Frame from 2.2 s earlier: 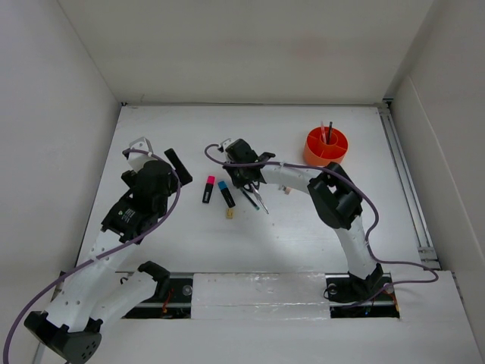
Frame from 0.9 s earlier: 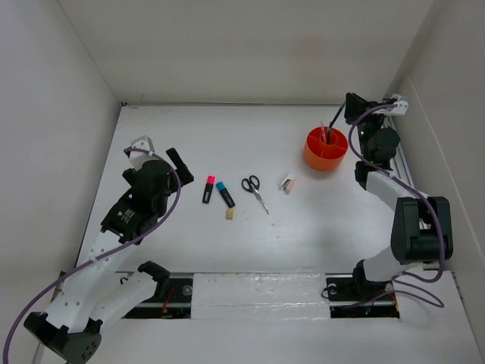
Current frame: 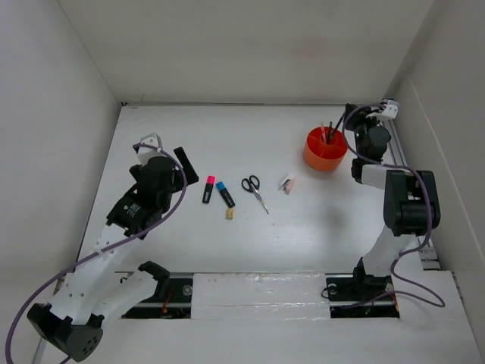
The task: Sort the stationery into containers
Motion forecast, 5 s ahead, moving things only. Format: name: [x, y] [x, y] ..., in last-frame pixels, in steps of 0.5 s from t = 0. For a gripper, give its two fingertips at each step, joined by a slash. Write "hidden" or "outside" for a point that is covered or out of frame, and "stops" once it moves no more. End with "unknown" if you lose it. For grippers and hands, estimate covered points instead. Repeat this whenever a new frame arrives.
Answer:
dark pen with green tip: [339, 123] [336, 127] [334, 139] [333, 143] stops
small yellow eraser: [230, 214] [230, 214] [230, 214] hidden hidden hidden [230, 214] hidden hidden hidden [240, 190]
robot's left gripper: [161, 177]/[190, 166] [162, 177]/[191, 166] [162, 176]/[191, 166] [173, 179]/[202, 172] [197, 201]/[224, 196] [225, 216]/[251, 214] [222, 213]/[244, 211] [227, 212]/[239, 211] [232, 210]/[235, 210] [231, 189]/[235, 188] [238, 185]/[241, 184]
robot's right gripper: [348, 103]/[350, 104] [343, 107]/[345, 108] [335, 112]/[355, 116] [290, 107]/[317, 110] [286, 159]/[312, 156] [284, 183]/[308, 177] [283, 193]/[306, 186] [283, 195]/[304, 188] [283, 197]/[304, 190] [274, 217]/[290, 208] [239, 205]/[253, 196]

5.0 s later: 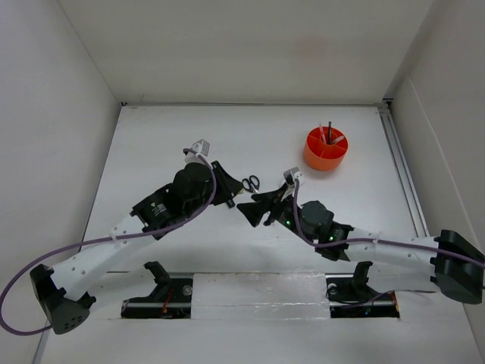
small yellow eraser: [240, 190] [240, 190] hidden hidden hidden [279, 119] [342, 83] [338, 104] [333, 116] [338, 119] [336, 121]
robot's left gripper: [238, 185]/[241, 184] [238, 185]/[241, 184] [237, 184]/[240, 183] [238, 184]/[241, 183] [226, 189]/[248, 180] [209, 179]/[236, 172] [209, 187]/[237, 186] [200, 186]/[229, 187] [202, 185]/[230, 187] stops
robot's right gripper: [237, 204]/[251, 195] [235, 193]/[244, 189] [233, 189]/[241, 186] [238, 188]/[238, 187] [238, 191]/[239, 190] [278, 122]/[280, 121] [341, 87]/[343, 86] [336, 100]/[337, 99] [331, 119]/[332, 119] [338, 122]/[339, 122] [336, 125]/[337, 124]

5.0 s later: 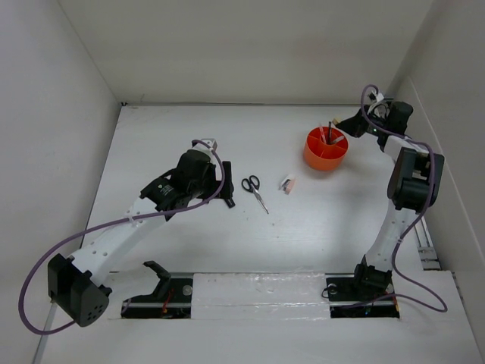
small yellow eraser: [336, 121] [330, 124] [330, 126] [329, 128] [328, 130] hidden hidden hidden hidden hidden hidden
robot's left gripper: [205, 186]/[232, 188] [205, 186]/[233, 188] [206, 186]/[233, 188] [206, 186]/[234, 189] [206, 186]/[234, 188] [206, 186]/[234, 188] [206, 186]/[234, 188] [198, 184]/[227, 184] [178, 186]/[207, 179] [176, 188]/[205, 180] [182, 179]/[212, 174]
robot's right gripper: [336, 125]/[337, 124] [331, 127]/[332, 127] [330, 129]/[331, 128] [329, 131]/[330, 131] [328, 132]/[331, 130] [326, 133]/[328, 131] [327, 130]/[329, 127] [337, 95]/[341, 94] [255, 117]/[276, 110] [251, 165]/[274, 159] [272, 172]/[298, 173]

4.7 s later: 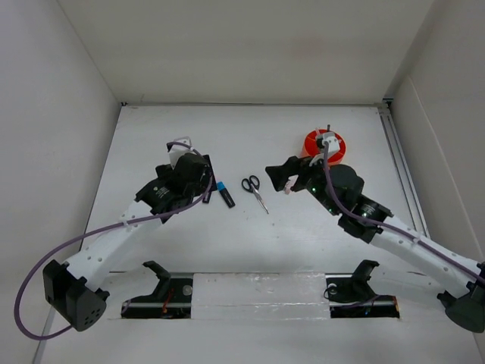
pink and white mini stapler: [287, 184] [287, 184] [287, 184] [287, 184] hidden hidden hidden [267, 184] [262, 188] stops
robot's left gripper: [179, 185]/[208, 179] [193, 181]/[222, 179] [257, 178]/[285, 184] [274, 175]/[297, 187] [274, 180]/[293, 190] [284, 184]/[289, 187] [271, 197]/[277, 200] [258, 193]/[264, 196] [260, 193]/[266, 196] [261, 191]/[267, 194] [263, 190]/[269, 194]
robot's right gripper: [266, 167]/[289, 161] [284, 176]/[310, 182] [321, 169]/[345, 178] [343, 181]/[365, 186] [340, 188]/[363, 190] [338, 189]/[360, 190] [328, 183]/[350, 187] [289, 166]/[304, 167] [263, 180]/[276, 178] [261, 183]/[269, 182] [260, 182]/[265, 181]

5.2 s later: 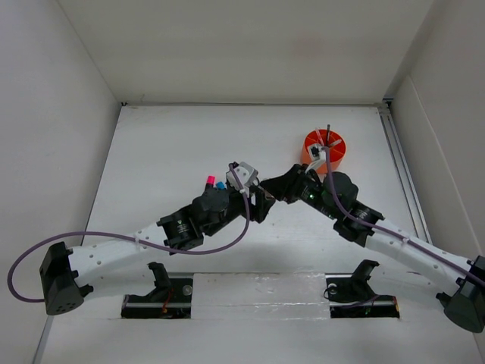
pink and white mini stapler: [264, 190] [294, 169] [359, 123] [353, 127] [346, 131] [342, 136] [341, 139] [337, 144] [336, 145] hidden [336, 145]
robot's left gripper: [258, 187]/[273, 197] [241, 185]/[269, 194] [189, 192]/[219, 188] [195, 192]/[225, 190] [198, 191]/[227, 191] [198, 191]/[228, 191] [198, 192]/[228, 192] [198, 192]/[227, 193] [197, 192]/[227, 192] [188, 195]/[217, 191] [179, 186]/[206, 178]
robot's right gripper: [260, 182]/[265, 181] [295, 152]/[301, 153] [363, 111]/[369, 114] [350, 119]/[355, 120] [343, 121]/[348, 121] [341, 127]/[346, 128] [340, 130]/[346, 131] [338, 129]/[346, 130] [340, 117]/[358, 121] [291, 98]/[321, 98] [267, 170]/[291, 161]

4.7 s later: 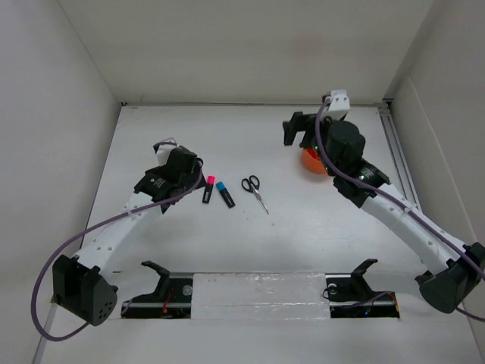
pink-capped black highlighter: [208, 190] [208, 190] [208, 190] [208, 190] [207, 189] [226, 193] [238, 197] [235, 197] [232, 197] [233, 190] [264, 143]
robot's left gripper: [170, 190]/[198, 180] [188, 181]/[215, 176] [196, 188]/[217, 184] [195, 192]/[216, 187] [205, 190]/[210, 189] [215, 188]/[221, 187] [229, 196]/[235, 198] [231, 199]/[237, 201] [228, 198]/[234, 200] [226, 198]/[232, 200] [207, 191]/[236, 197]
robot's right gripper: [284, 122]/[312, 119] [267, 180]/[290, 169] [277, 189]/[298, 176] [275, 194]/[295, 180] [273, 196]/[292, 182] [265, 184]/[282, 173] [243, 176]/[257, 169] [234, 174]/[246, 169] [225, 184]/[233, 182] [223, 189]/[226, 188] [256, 136]/[259, 135]

